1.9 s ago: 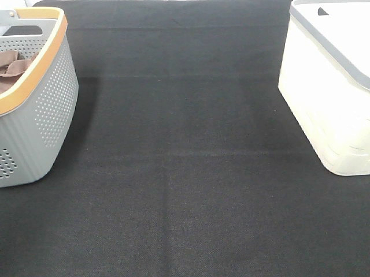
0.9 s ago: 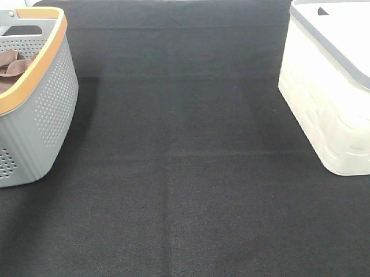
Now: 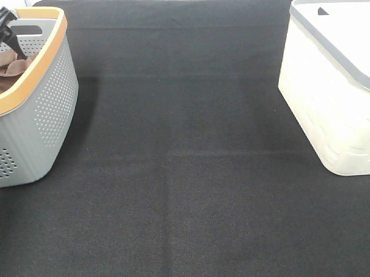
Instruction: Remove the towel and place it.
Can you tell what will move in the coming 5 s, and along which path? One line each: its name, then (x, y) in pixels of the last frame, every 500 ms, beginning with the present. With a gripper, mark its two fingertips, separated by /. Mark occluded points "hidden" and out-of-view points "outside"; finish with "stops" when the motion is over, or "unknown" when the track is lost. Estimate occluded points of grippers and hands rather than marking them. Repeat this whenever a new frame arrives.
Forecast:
brown towel: (9, 76) (9, 76) (9, 77) (9, 76) (9, 76) (9, 76) (9, 76) (9, 77) (9, 69) (10, 58) (12, 48)
left gripper: (26, 59)/(0, 72) (34, 59)/(5, 87) (28, 63)/(25, 66) (26, 54)/(23, 57) (27, 44)/(14, 57) (32, 32)/(1, 51) (34, 50)/(13, 76) (28, 64)/(24, 69) (20, 49)/(17, 51) outside outside

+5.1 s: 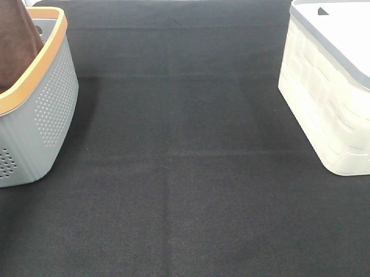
brown towel: (13, 45) (20, 34) (61, 12) (111, 28) (191, 53) (153, 50) (188, 58) (169, 52) (170, 55) (169, 54) (166, 54)
right gripper: outside outside (316, 35)/(317, 31) (259, 13)/(261, 10) (232, 17)/(234, 14) (218, 35)/(219, 32) (212, 39)/(214, 35) (207, 49)/(209, 46) (204, 51)/(207, 48) (206, 54)/(208, 50) (208, 57)/(210, 53)

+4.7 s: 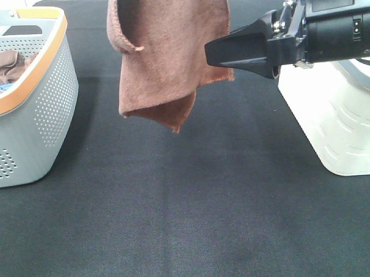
brown towel: (166, 52) (166, 57) (168, 62) (168, 60) (170, 46) (175, 37) (181, 48) (185, 67) (188, 82) (193, 86) (191, 98)
left gripper: outside outside outside outside outside outside outside (108, 50)/(106, 52) (110, 69)/(107, 70) (120, 73)/(117, 75) (123, 95)/(120, 97)
right gripper: (206, 55)/(209, 52) (209, 58)/(211, 54) (214, 71)/(215, 67) (229, 72)/(230, 68) (249, 46)/(251, 43) outside outside (245, 40)/(248, 40) (252, 68)/(256, 69) (259, 73)/(263, 74) (265, 91)/(269, 92)

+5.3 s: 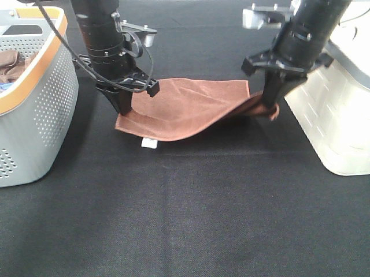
brown towel: (188, 108) (191, 121) (194, 134) (195, 143) stops
left gripper: (127, 113)/(123, 115) (127, 132)/(118, 130) (127, 152)/(112, 146) (127, 164)/(108, 156) outside outside outside outside outside outside outside
right gripper: (267, 106)/(271, 106) (264, 130)/(278, 130) (262, 154)/(286, 153) (265, 158)/(297, 156) (280, 120)/(317, 120) (296, 82)/(337, 84) outside outside outside outside outside

